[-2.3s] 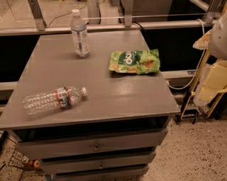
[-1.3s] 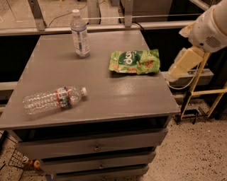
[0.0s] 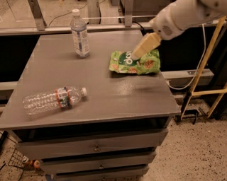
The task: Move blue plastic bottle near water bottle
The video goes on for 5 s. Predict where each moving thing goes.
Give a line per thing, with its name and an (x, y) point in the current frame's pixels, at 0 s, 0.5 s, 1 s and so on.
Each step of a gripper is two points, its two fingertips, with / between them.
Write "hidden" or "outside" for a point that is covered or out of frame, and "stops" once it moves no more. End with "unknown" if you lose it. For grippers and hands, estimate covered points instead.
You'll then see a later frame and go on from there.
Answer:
blue-labelled plastic bottle: (80, 35) (80, 35) (80, 35) (80, 35) (80, 35) (79, 35) (77, 35) (77, 33) (77, 39) (77, 51) (76, 57)
robot gripper: (133, 58)/(149, 23) (109, 51)/(124, 24) (84, 45)/(99, 25) (74, 42)/(88, 23) (68, 40)/(81, 21) (66, 37)/(76, 22) (68, 33)/(73, 26) (70, 31)/(75, 24) (71, 39)/(76, 29) (73, 51)/(78, 38) (72, 58)/(76, 43)

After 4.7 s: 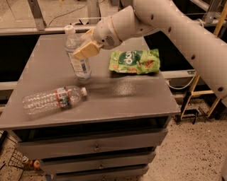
blue-labelled plastic bottle: (77, 54) (75, 58) (72, 59) (69, 62) (66, 65) (65, 68) (65, 69) (63, 69) (62, 69) (65, 67) (66, 69)
robot gripper: (73, 55)/(78, 41) (72, 59)/(75, 43) (70, 60)/(74, 43) (67, 63)/(70, 46) (65, 66)/(67, 48) (63, 68)/(65, 51) (62, 69)/(65, 52) (61, 70)/(64, 52) (61, 71)/(64, 52) (66, 80)/(66, 48) (69, 83)/(65, 47)

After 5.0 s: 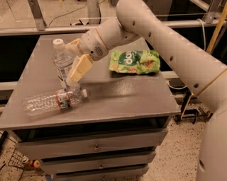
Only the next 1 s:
robot gripper: (69, 83)/(65, 47) (92, 79)/(84, 43) (131, 74)/(123, 39)

